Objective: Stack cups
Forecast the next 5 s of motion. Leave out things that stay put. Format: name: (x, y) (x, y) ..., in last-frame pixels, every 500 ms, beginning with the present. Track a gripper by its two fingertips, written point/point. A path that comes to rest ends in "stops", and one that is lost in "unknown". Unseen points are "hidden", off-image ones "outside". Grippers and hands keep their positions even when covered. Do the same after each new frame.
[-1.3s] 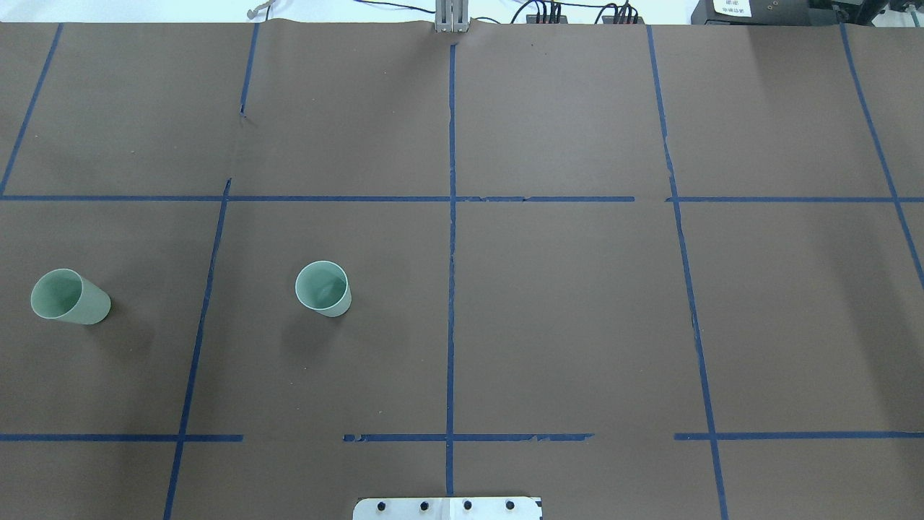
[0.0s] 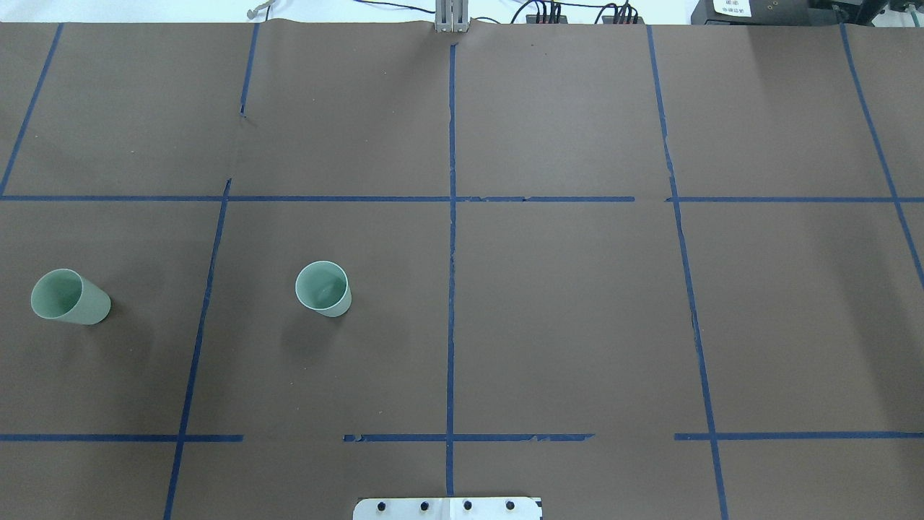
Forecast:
pale green cup: (71, 296) (71, 296) (71, 296) (71, 296) (74, 303) (81, 298) (112, 251) (209, 237) (293, 260) (306, 260) (318, 280)
robot's left gripper: outside outside/(44, 245) (9, 265)/(62, 267) (17, 288)/(61, 290) (45, 303)/(57, 304) (59, 300)/(60, 300) (77, 260)/(78, 260) (174, 229)/(176, 228) (265, 267)/(267, 267) (283, 271)/(285, 271) (276, 274)/(291, 269)

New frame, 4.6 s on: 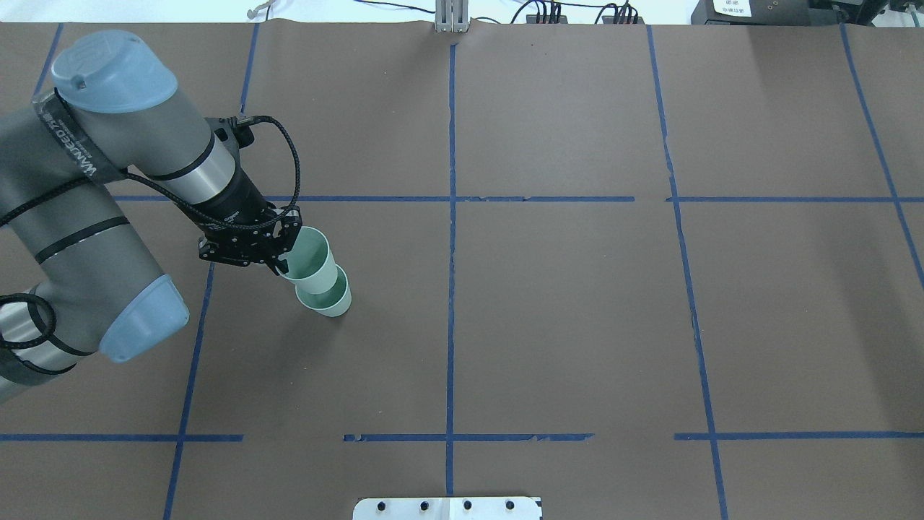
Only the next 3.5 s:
pale green cup: (308, 260) (318, 280) stops
robot's left gripper: (283, 271)/(285, 270) (274, 275)/(293, 268) (244, 277)/(305, 257) (135, 246)/(197, 242) outside outside outside outside

